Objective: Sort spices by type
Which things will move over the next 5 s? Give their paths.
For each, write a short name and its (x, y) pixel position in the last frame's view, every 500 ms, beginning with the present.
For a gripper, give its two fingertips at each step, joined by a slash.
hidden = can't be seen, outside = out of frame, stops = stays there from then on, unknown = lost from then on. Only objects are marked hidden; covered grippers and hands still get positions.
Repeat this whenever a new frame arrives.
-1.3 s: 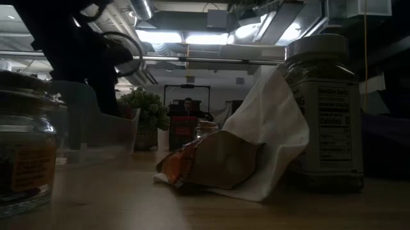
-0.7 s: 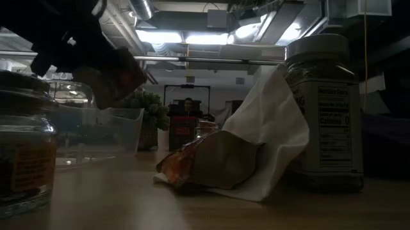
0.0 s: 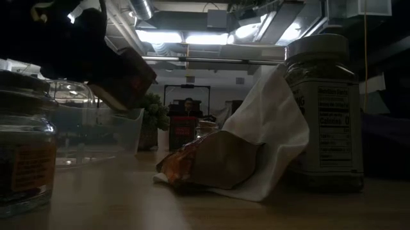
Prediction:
red spice tin with patterned band: (122, 80) (124, 95) (127, 111) (129, 126) (127, 124) (125, 119) (124, 119) (122, 121) (119, 123) stops
clear plastic bin: (72, 124) (77, 124) (83, 124) (88, 125) (88, 124) (87, 124) (90, 123) (94, 123) stops
robot's left gripper: (126, 73)/(135, 71) (129, 90)/(137, 89) (126, 104)/(136, 107) (120, 131)/(129, 134) (120, 111)/(127, 109) (124, 99)/(129, 95) (116, 122)/(121, 121) (108, 123)/(112, 118) (100, 119)/(101, 113) (97, 116)/(101, 101) (118, 65)/(123, 41)
robot's right gripper: outside outside (216, 1)/(215, 8) (201, 57)/(200, 61) (200, 59)/(199, 62) (201, 60)/(200, 63) (201, 60)/(200, 63) (201, 60)/(200, 63) (203, 63)/(202, 65) (204, 62)/(203, 65) (220, 37)/(219, 42)

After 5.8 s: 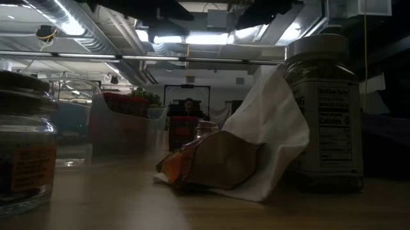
robot's left gripper: (190, 33)/(194, 21) (194, 87)/(195, 84) (187, 111)/(184, 111) (183, 120)/(180, 120) (182, 124)/(179, 124) (185, 122)/(182, 123) (183, 124)/(185, 124) (184, 122)/(185, 126) (187, 124)/(187, 124) (187, 124)/(187, 124) (188, 132)/(188, 132)
robot's right gripper: (239, 24)/(237, 28) (253, 16)/(251, 21) (264, 25)/(260, 30) (264, 26)/(261, 30) (264, 26)/(261, 30) (264, 26)/(261, 30) (263, 31)/(259, 35) (266, 44)/(262, 48) stops

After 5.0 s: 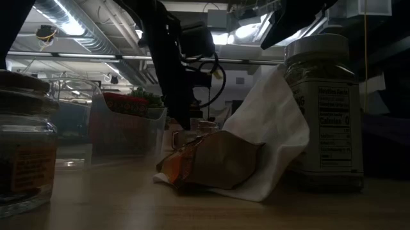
red smoked paprika tin: (186, 140) (186, 140) (186, 140) (188, 138) (193, 134) (194, 134) (194, 134) (195, 134) stops
robot's left gripper: (188, 132)/(188, 132) (189, 129)/(189, 129) (190, 129)/(190, 129) (191, 134)/(191, 134) (193, 126)/(193, 126) (197, 103)/(196, 103) (200, 103)/(192, 109) (201, 110)/(193, 115) (205, 103)/(198, 108) (199, 109)/(192, 112) (198, 115)/(191, 117)

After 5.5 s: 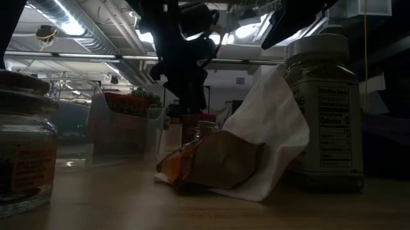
red smoked paprika tin: (199, 134) (199, 134) (200, 134) (200, 134) (200, 134) (200, 134) (200, 134) (200, 134) (200, 134) (198, 134) (198, 114)
robot's left gripper: (204, 109)/(196, 111) (202, 112)/(195, 115) (203, 113)/(195, 115) (202, 110)/(195, 112) (202, 110)/(194, 112) (203, 114)/(194, 116) (203, 114)/(194, 117) (203, 119)/(194, 121) (206, 119)/(196, 124) (204, 121)/(194, 125) (201, 121)/(194, 123)

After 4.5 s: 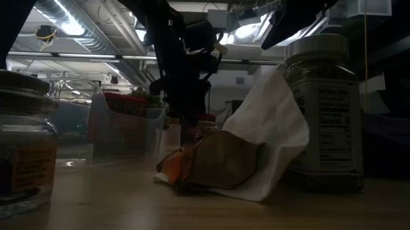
red smoked paprika tin: (198, 134) (198, 114) (170, 70) (122, 62) (102, 96) (98, 114) (96, 127) stops
clear plastic bin: (94, 123) (94, 123) (94, 123) (94, 123) (82, 124) stops
robot's left gripper: (204, 121)/(194, 125) (201, 121)/(194, 123) (179, 63)/(175, 58) (120, 56)/(117, 49) (103, 85)/(104, 82) (103, 106)/(104, 105) (104, 102)/(100, 98) (121, 72)/(120, 59) outside (39, 47)/outside (42, 91)/outside

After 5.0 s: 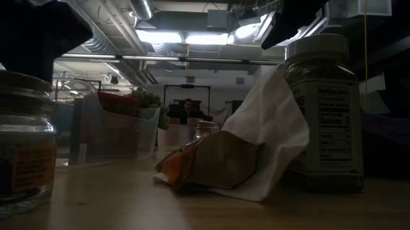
glass jar with orange label: (19, 144) (16, 132) (12, 121) (10, 51) hidden hidden hidden hidden hidden hidden hidden
robot's left gripper: (42, 91)/outside (62, 119)/outside (60, 128)/outside (22, 13)/outside outside outside outside outside outside outside outside

